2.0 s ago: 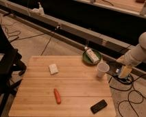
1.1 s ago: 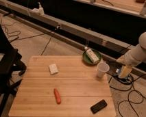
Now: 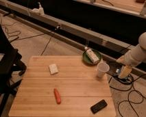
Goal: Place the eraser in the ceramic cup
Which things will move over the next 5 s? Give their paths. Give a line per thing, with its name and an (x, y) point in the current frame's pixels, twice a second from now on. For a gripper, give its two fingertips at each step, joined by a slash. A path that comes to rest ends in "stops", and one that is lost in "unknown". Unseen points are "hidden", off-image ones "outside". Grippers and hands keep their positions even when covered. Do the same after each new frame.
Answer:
robot's right gripper: (120, 78)/(118, 63) (121, 78)/(117, 63) (119, 85)/(111, 69) (118, 97)/(108, 79) (117, 100)/(107, 83) (116, 102)/(105, 84) (112, 107)/(100, 90) (107, 111)/(96, 93) (108, 115)/(97, 98) outside/(95, 101) outside/(95, 104)

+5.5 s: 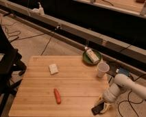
black rectangular eraser: (99, 108) (100, 104) (104, 97) (112, 87) (116, 76) (116, 68) (113, 65) (109, 64) (105, 64) (103, 64) (102, 65)
robot's right gripper: (100, 111)/(97, 107) (100, 106)/(99, 103) (105, 100)/(103, 97) (113, 89)/(112, 86) (117, 78)/(116, 76) (117, 70)/(116, 68) (114, 68)/(113, 65) (110, 67)/(110, 64) (106, 66)/(105, 64) (103, 69)/(101, 63) (103, 71)/(100, 60)

